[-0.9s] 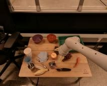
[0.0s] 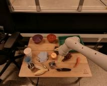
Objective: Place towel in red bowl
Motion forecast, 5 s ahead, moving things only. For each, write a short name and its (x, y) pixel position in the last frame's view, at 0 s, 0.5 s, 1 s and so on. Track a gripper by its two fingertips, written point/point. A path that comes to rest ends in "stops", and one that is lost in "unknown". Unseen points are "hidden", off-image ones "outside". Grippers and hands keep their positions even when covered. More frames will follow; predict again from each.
robot's right gripper: (59, 62)/(56, 51) (59, 62)/(56, 51) (59, 62)/(56, 51) (55, 62)/(52, 51) (52, 61)/(49, 51) (50, 59)/(47, 50) (47, 60)/(44, 51) (46, 61)/(44, 54) (46, 58)/(45, 56) (46, 57)/(46, 57) (46, 57)/(46, 56)

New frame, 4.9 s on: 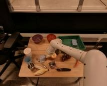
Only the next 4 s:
light blue towel: (43, 58) (43, 58) (46, 51) (52, 48) (53, 44) (54, 41) (55, 37) (51, 35) (50, 34)
robot's right gripper: (47, 57)/(47, 56) (47, 56)/(46, 56) (50, 49)/(50, 49) (56, 47)/(56, 46) (56, 46)/(56, 46) (60, 40)/(60, 40) (59, 37)/(59, 36) (55, 36)/(55, 34) (54, 37)/(54, 30)

